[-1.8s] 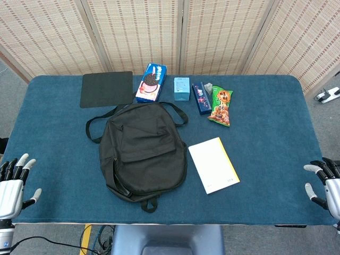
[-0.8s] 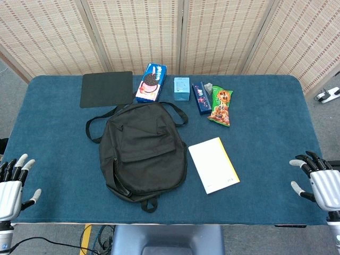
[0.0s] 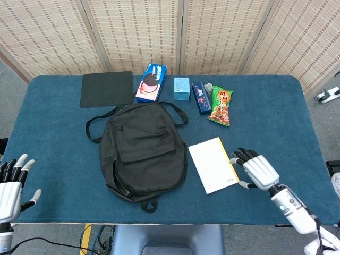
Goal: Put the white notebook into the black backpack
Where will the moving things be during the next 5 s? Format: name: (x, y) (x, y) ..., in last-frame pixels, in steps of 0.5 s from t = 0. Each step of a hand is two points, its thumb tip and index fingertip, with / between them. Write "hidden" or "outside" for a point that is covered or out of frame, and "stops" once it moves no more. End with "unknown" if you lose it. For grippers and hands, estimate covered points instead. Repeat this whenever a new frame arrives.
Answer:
white notebook: (214, 165) (214, 165) (214, 165) (211, 163) (207, 158) (200, 148) (196, 142) (195, 140) (198, 139) (210, 137) (230, 123)
left robot hand: (40, 191)/(34, 161) (41, 190)/(35, 161) (43, 189)/(38, 160) (43, 189)/(37, 160) (43, 189)/(37, 159) (43, 188)/(37, 159) (43, 187)/(38, 159) (43, 187)/(38, 159) (46, 184)/(41, 156) (61, 175)/(61, 148) (92, 171)/(100, 147)
right robot hand: (240, 183)/(230, 161) (231, 186)/(218, 161) (231, 188)/(218, 164) (227, 185)/(216, 163) (222, 180)/(212, 161) (214, 165)/(206, 153) (207, 156)/(199, 144) (204, 153)/(197, 140) (209, 151)/(205, 142) (224, 143)/(221, 135) (246, 127)/(244, 118)

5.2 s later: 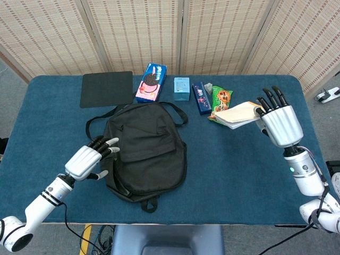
white notebook: (239, 115) (243, 114) (245, 116) (251, 116) (252, 115) (234, 124) (196, 144) (161, 157) (152, 165) (147, 158) (146, 156)
left robot hand: (107, 172)/(119, 149) (121, 182)/(137, 162) (126, 191)/(143, 170) (137, 185)/(151, 165) (139, 170)/(142, 161) (132, 148)/(132, 139) (124, 131)/(120, 121) (124, 125)/(119, 115) (122, 123)/(117, 113) (120, 123)/(115, 113) (120, 125)/(115, 114)
right robot hand: (257, 121)/(256, 111) (262, 122)/(262, 110) (264, 122)/(265, 112) (270, 123)/(271, 113) (271, 122)/(272, 112) (256, 133)/(256, 123) (221, 151)/(218, 140) (179, 158)/(175, 148) (164, 165)/(158, 157) (158, 168)/(151, 160) (156, 166)/(149, 158)

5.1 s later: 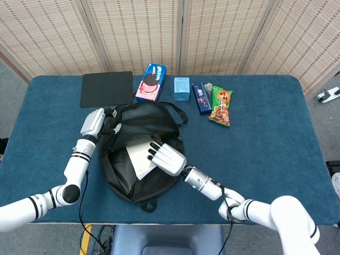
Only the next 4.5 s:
left robot hand: (120, 125)/(115, 115) (119, 126)/(114, 116) (117, 127)/(112, 117) (116, 135)/(112, 124) (118, 158)/(119, 140) (94, 153)/(92, 130) (66, 157)/(61, 134) (42, 167)/(35, 145) (32, 177)/(24, 154) (27, 187)/(18, 163)
right robot hand: (156, 165)/(148, 157) (153, 162)/(142, 151) (150, 161)/(134, 144) (174, 155)/(160, 139) (220, 150)/(204, 121) (250, 150)/(241, 123) (271, 157)/(266, 134) (286, 166)/(283, 146) (289, 169)/(288, 151) (292, 173)/(290, 154)

